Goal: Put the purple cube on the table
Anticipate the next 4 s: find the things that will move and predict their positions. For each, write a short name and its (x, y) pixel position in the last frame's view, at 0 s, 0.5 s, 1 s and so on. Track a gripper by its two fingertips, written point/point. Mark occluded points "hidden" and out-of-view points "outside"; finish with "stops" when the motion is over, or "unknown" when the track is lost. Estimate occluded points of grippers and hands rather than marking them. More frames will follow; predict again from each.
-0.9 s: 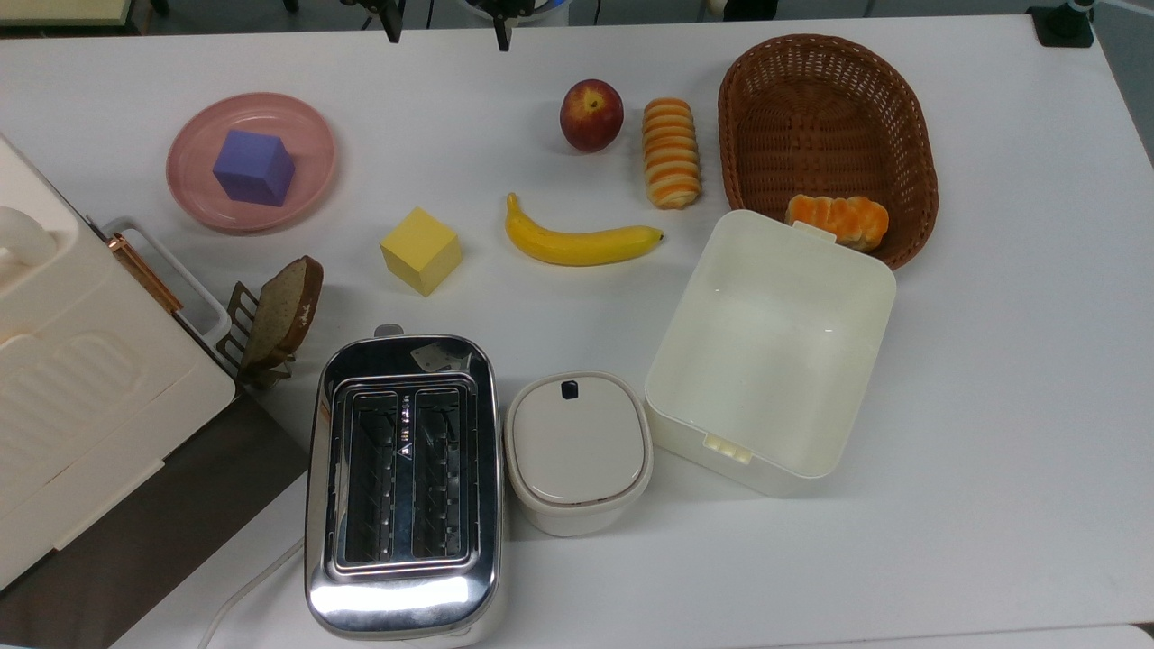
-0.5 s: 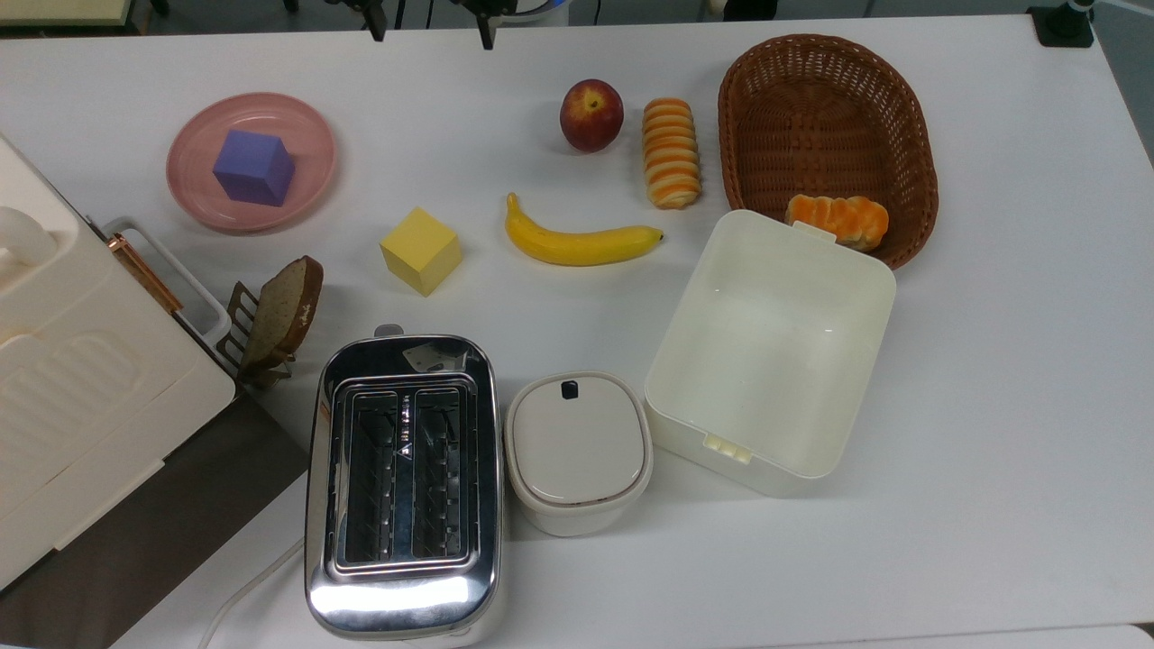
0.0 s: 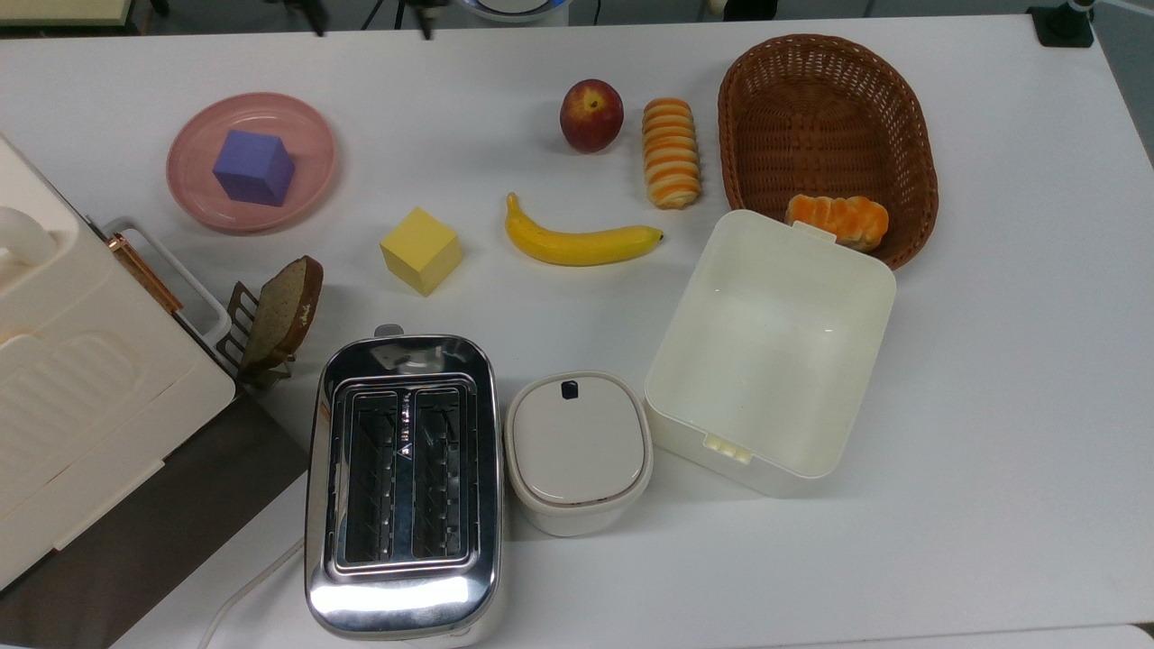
purple cube: (254, 168) (254, 168) (254, 168) (254, 168) (249, 166) (280, 170) (402, 185) (400, 222) (400, 222)
yellow cube: (422, 251) (422, 251) (422, 251) (422, 251) (422, 251) (422, 251) (422, 251) (420, 279) (420, 279)
robot gripper: (321, 34)/(429, 40) (216, 59)/(311, 65) (202, 112)/(293, 121) (196, 151)/(281, 162) (202, 159)/(277, 168) (246, 162)/(310, 171) (370, 176)/(434, 185) (385, 202)/(485, 215) (406, 124)/(507, 137)

